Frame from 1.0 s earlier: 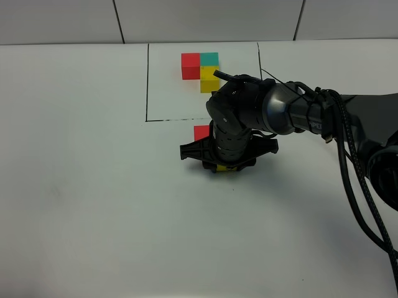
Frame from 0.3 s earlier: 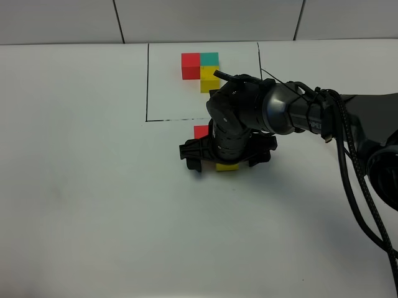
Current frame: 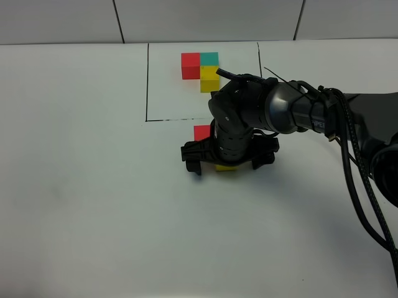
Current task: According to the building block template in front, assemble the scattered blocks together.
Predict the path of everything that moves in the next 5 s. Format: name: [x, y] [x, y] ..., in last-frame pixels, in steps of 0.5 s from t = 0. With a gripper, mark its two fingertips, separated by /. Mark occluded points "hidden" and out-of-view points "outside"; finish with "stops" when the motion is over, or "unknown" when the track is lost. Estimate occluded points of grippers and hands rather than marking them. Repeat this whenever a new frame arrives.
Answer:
black gripper: [199, 174]/[254, 169] [223, 165]/[279, 154] [306, 150]/[360, 137] [371, 156]/[397, 144] outside outside outside outside outside outside outside

